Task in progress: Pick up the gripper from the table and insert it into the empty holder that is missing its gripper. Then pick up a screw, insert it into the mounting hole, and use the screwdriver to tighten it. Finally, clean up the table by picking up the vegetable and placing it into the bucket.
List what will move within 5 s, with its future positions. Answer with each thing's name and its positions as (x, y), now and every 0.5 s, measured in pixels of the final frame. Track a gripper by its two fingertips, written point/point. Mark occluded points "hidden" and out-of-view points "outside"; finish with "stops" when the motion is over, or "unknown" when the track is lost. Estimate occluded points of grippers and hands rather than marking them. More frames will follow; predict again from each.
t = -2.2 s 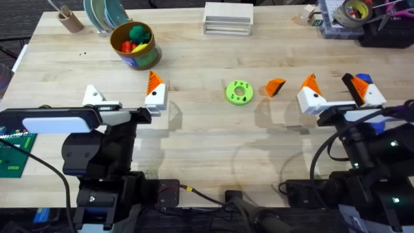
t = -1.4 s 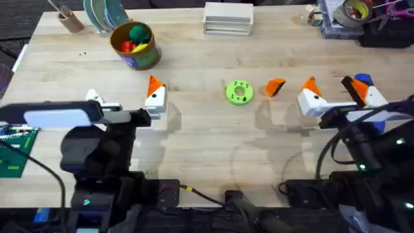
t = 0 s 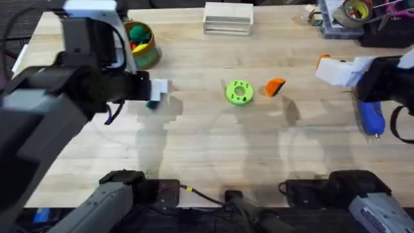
left gripper: (116, 87)/(157, 85) (123, 93)/(162, 92) (126, 88)/(170, 87) (91, 61)/(157, 60) (78, 48)/(155, 48) (80, 46)/(158, 48) (84, 46)/(164, 51) (88, 48)/(172, 59) (101, 52)/(183, 68) (125, 60)/(197, 82) (151, 76)/(209, 101)

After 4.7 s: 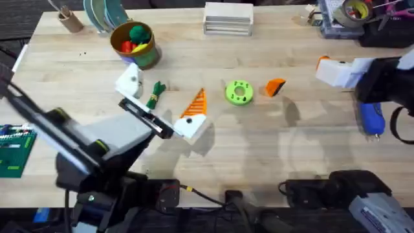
left gripper: (135, 63)/(203, 88) (157, 80)/(211, 105) (157, 80)/(211, 106) (160, 81)/(213, 109) (174, 88)/(222, 126) (181, 92)/(225, 135) stops
right gripper: (317, 68)/(323, 56) (317, 68)/(323, 56) (317, 68)/(323, 56) (317, 68)/(323, 56) (317, 68)/(323, 56) (317, 68)/(323, 56) (310, 72)/(316, 60) (292, 83)/(297, 70) (275, 93)/(281, 79) (269, 95)/(274, 81) (269, 94)/(274, 81)

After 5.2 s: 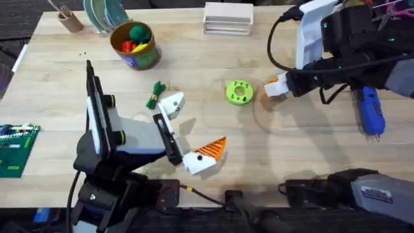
orange gripper finger: (275, 87) (273, 88) (274, 82) (262, 83) (239, 89) (215, 95) (205, 97) (198, 97) (191, 98) (187, 100) (182, 102)
left gripper: (183, 93)/(226, 136) (183, 93)/(226, 136) (183, 93)/(226, 136) (183, 93)/(226, 136) (183, 93)/(226, 136) (183, 93)/(226, 136) (181, 92)/(225, 134) (179, 91)/(224, 131) stops
right gripper: (270, 93)/(274, 81) (272, 90)/(274, 83) (274, 84)/(276, 79) (264, 83)/(265, 81) (243, 86)/(244, 89) (222, 88)/(223, 96) (212, 89)/(213, 98) (205, 89)/(207, 99) (199, 89)/(201, 99) (193, 93)/(195, 102) (187, 95)/(189, 103)

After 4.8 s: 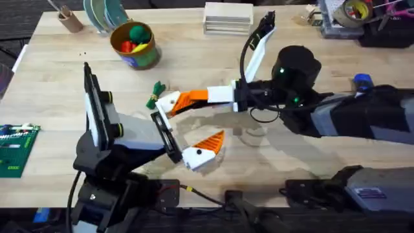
orange gripper finger: (185, 102) (179, 102) (179, 102) (179, 102) (186, 105) (191, 108) stops
left gripper: (179, 92)/(224, 130) (176, 90)/(221, 126) (177, 90)/(222, 127) (179, 92)/(222, 128) (199, 101)/(226, 137) (211, 107)/(228, 143) stops
right gripper: (190, 95)/(192, 103) (183, 94)/(185, 103) (182, 93)/(184, 101) (182, 93)/(184, 102) (190, 97)/(193, 105) (199, 97)/(203, 106) (206, 47)/(215, 58) (226, 44)/(233, 49) (234, 94)/(235, 84) (237, 101)/(239, 91) (238, 106)/(245, 94)

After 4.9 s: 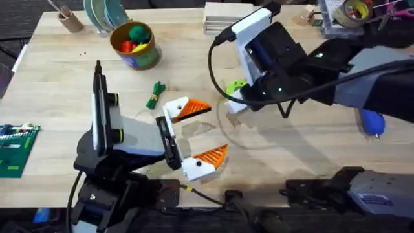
green screw holder disc: (239, 93) (240, 92) (241, 91) (243, 89) (243, 88) (243, 88) (243, 88) (243, 88) (245, 89) (247, 90) (249, 91)
right gripper: (237, 106)/(245, 94) (239, 104)/(246, 93) (241, 101)/(248, 93) (245, 98)/(248, 94) (241, 96)/(246, 90) (241, 96)/(246, 90) (242, 96)/(246, 91) (244, 95)/(246, 92) (245, 91)/(248, 88) (246, 88)/(249, 85) (247, 84)/(250, 81)

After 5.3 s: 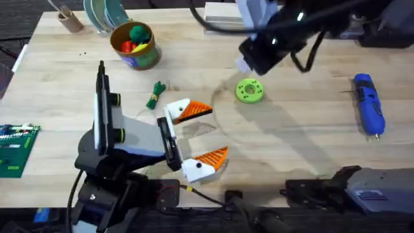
orange gripper finger: (192, 110) (192, 110) (192, 110) (193, 111) (193, 111) (193, 111) (194, 114) (195, 117) (197, 121) (198, 124) (200, 127)
left gripper: (212, 109)/(228, 146) (212, 109)/(228, 146) (212, 109)/(228, 146) (213, 111)/(228, 148) (214, 111)/(228, 150) (214, 111)/(228, 150) (215, 114)/(227, 147) (216, 117)/(226, 143) (217, 121)/(224, 139) (219, 124)/(223, 136) (220, 127)/(222, 133)
right gripper: (245, 69)/(248, 66) (207, 74)/(210, 71) (180, 106)/(183, 103) (178, 110)/(180, 106) (178, 111)/(180, 107) (179, 112)/(181, 108) (201, 92)/(215, 90) (237, 58)/(271, 58) (274, 24)/(327, 26) (313, 21)/(364, 22) (355, 38)/(389, 37)

